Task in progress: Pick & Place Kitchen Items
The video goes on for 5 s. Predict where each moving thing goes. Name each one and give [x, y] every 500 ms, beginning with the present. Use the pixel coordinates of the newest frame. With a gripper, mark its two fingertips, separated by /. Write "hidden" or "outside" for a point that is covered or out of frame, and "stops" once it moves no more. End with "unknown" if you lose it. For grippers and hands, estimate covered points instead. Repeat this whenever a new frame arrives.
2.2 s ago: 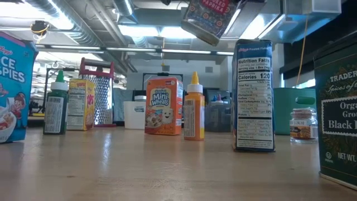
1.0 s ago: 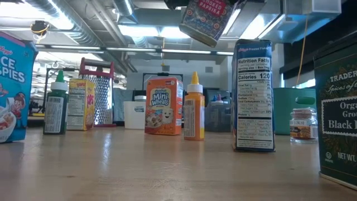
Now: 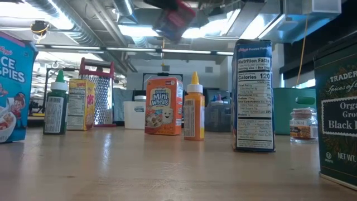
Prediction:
smoked paprika tin: [174, 21] [153, 47] [144, 66] [145, 80] [146, 93] hidden hidden hidden hidden hidden hidden
robot's left gripper: [172, 10]/[174, 9] [147, 42]/[150, 40] [142, 64]/[148, 62] [146, 76]/[154, 74] [145, 86]/[154, 85] [149, 91]/[157, 90] [148, 92]/[157, 91] [147, 93]/[156, 92] [147, 93]/[157, 92] [147, 93]/[158, 91] [154, 60]/[163, 61]
robot's right gripper: outside/[242, 3] outside outside outside stops

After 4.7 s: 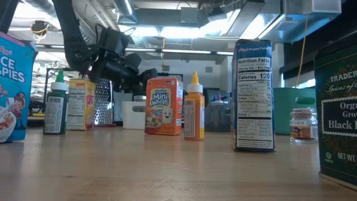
robot's left gripper: [148, 88]/[159, 87] [153, 39]/[160, 40] [137, 5]/[140, 2] [135, 6]/[131, 3] [135, 5]/[131, 2] [134, 8]/[130, 5] [123, 21]/[122, 21] [85, 28]/[87, 18] [66, 52]/[77, 49] [74, 67]/[88, 66] [76, 69]/[90, 69]
robot's right gripper: outside outside outside outside outside/[239, 11] [203, 3]/[204, 14] [183, 49]/[188, 51] [182, 47]/[187, 50] [185, 42]/[187, 46] [190, 44]/[189, 46] [191, 45]/[188, 46]

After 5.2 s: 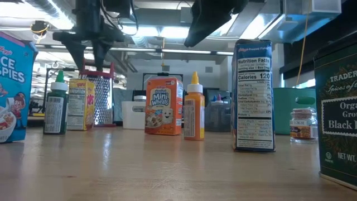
yellow Corn Pops cereal box: [81, 104] [81, 104] [81, 104] [82, 104] [81, 104] [85, 98] [93, 87] [119, 36] [130, 20] [136, 17] [136, 20]
robot's left gripper: [83, 70]/[99, 71] [77, 74]/[96, 75] [79, 79]/[98, 79] [79, 89]/[98, 89] [73, 94]/[91, 94] [78, 95]/[86, 94] [91, 76]/[97, 75] [115, 27]/[118, 24] [125, 15]/[126, 10] [126, 1]/outside [123, 12]/[120, 8]
robot's right gripper: [191, 46]/[188, 46] [195, 48]/[190, 47] [200, 51]/[194, 50] [201, 51]/[195, 51] [201, 50]/[196, 51] [202, 51]/[197, 51] [200, 49]/[198, 45] [198, 36]/[197, 32] [191, 27]/[189, 29] [187, 15]/[184, 26] [165, 1]/[171, 12]

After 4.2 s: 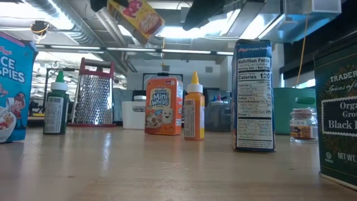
yellow Corn Pops cereal box: [136, 16] [136, 19] [136, 22] [138, 23] [148, 20] [155, 18] [157, 17] [156, 18] [157, 19] [157, 19] [170, 29]
robot's left gripper: [127, 11]/[127, 6] [125, 3]/outside [119, 16]/[116, 12] [129, 20]/[126, 17] [138, 13]/[135, 9] [143, 13]/[142, 9] [145, 11]/[143, 6] [144, 12]/[143, 8] [145, 14]/[145, 11] stops
robot's right gripper: [190, 25]/[187, 30] [181, 14]/[181, 24] outside/[172, 3] outside outside outside outside/[148, 4] outside/[145, 6] [142, 2]/[145, 6] [142, 2]/[145, 7] [144, 5]/[147, 9]

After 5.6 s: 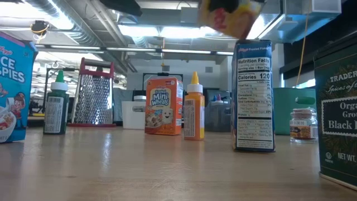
yellow Corn Pops cereal box: [229, 12] [272, 17] hidden hidden hidden hidden hidden hidden hidden hidden hidden
robot's left gripper: [141, 14]/[138, 10] [133, 24]/[130, 23] [132, 26]/[128, 26] [132, 27]/[128, 27] [125, 34]/[121, 35] stops
robot's right gripper: [205, 13]/[209, 8] [251, 9]/[256, 6] [269, 36]/[276, 36] [254, 60]/[261, 59] [246, 73]/[253, 72] [241, 83]/[248, 82] [241, 88]/[250, 86] [240, 89]/[250, 87] [239, 90]/[249, 88] [238, 91]/[248, 89] [236, 92]/[247, 89]

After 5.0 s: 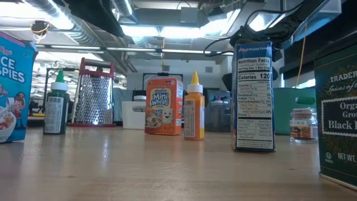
robot's left gripper: [124, 36]/[120, 35] [124, 36]/[119, 36] [122, 37]/[116, 36] [122, 37]/[116, 36] [122, 37]/[116, 36] [122, 37]/[116, 36] [122, 37]/[116, 36] [122, 49]/[116, 50] stops
robot's right gripper: [236, 92]/[247, 89] [236, 75]/[247, 72] [221, 37]/[227, 40] [211, 30]/[214, 36] [208, 39]/[212, 43] [207, 38]/[211, 42] [208, 41]/[213, 50] [213, 34]/[207, 42] [202, 43]/[195, 52] [199, 60]/[196, 71] [204, 67]/[197, 79]

